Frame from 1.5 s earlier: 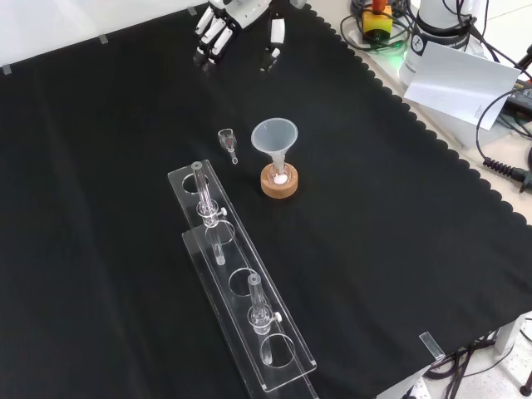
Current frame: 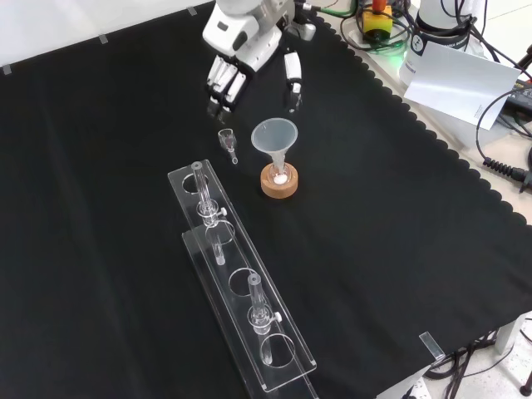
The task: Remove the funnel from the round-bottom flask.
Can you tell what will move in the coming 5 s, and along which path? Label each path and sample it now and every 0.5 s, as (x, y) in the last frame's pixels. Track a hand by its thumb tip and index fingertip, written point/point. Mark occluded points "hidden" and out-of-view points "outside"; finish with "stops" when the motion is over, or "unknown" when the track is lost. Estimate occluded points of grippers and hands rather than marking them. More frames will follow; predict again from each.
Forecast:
white five-fingered robot hand: (293, 110)/(223, 119) (302, 129)/(233, 144) (302, 134)/(233, 148) (302, 137)/(234, 151) (302, 138)/(234, 152) (306, 138)/(240, 154) (308, 139)/(242, 156) (305, 142)/(241, 158) (303, 143)/(243, 160) (300, 143)/(244, 161) (298, 136)/(242, 150)

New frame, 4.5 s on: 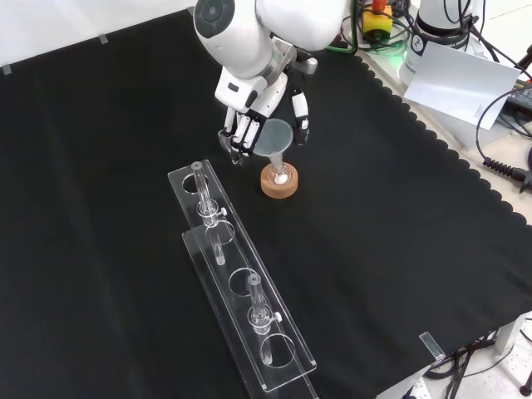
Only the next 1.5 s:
translucent plastic funnel: (272, 140) (270, 133) (269, 123) (267, 110)
white five-fingered robot hand: (300, 143)/(244, 161) (298, 136)/(242, 150) (298, 126)/(239, 140) (295, 116)/(236, 126)

